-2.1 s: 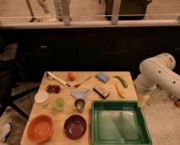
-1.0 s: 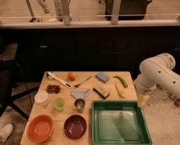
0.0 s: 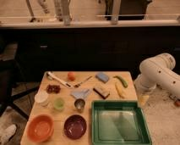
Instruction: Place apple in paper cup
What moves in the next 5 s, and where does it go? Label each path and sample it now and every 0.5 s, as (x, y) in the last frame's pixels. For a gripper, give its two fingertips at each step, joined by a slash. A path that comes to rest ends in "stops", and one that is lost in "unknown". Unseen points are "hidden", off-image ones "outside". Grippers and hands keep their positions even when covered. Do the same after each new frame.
robot's right gripper: (139, 105)/(134, 85) (139, 106)/(131, 85) (141, 104)/(122, 88) (142, 102)/(120, 92) (141, 101)/(119, 92) (128, 95)/(106, 91) (122, 92)/(102, 89) (114, 90)/(94, 90) (114, 90)/(94, 90) (110, 89)/(91, 89) (101, 84)/(83, 85)

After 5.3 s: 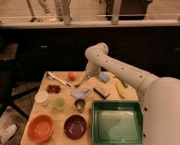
robot's right gripper: (98, 82)/(81, 83) (94, 82)/(77, 82) (90, 80)/(73, 81) (91, 80)/(74, 81) (89, 80)/(72, 80) (85, 77)/(69, 77) (82, 75)/(66, 75) (78, 74)/(62, 74) (78, 75)/(62, 74) (78, 75)/(63, 75) (77, 76)/(63, 76)

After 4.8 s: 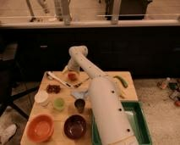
red apple: (72, 76) (72, 76) (71, 77) (71, 77) (71, 76) (70, 75) (67, 74) (64, 74) (61, 73) (59, 73) (58, 73)
robot's right gripper: (78, 76)/(63, 75) (76, 77)/(63, 76) (72, 77)/(68, 77) (71, 76)/(70, 76) (71, 76)/(70, 76) (70, 75)/(69, 75) (68, 75)/(67, 75) (64, 74)/(63, 74) (61, 74)/(60, 74) (59, 74)/(58, 74) (59, 74)/(58, 74)

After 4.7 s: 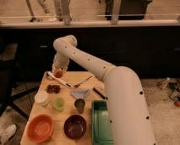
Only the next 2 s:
red apple: (59, 73) (58, 73) (54, 79) (49, 80) (45, 82)
robot's right gripper: (59, 74)/(58, 74) (59, 74)/(58, 74) (55, 78)/(54, 79) (49, 78)/(48, 79) (44, 82)/(43, 82)

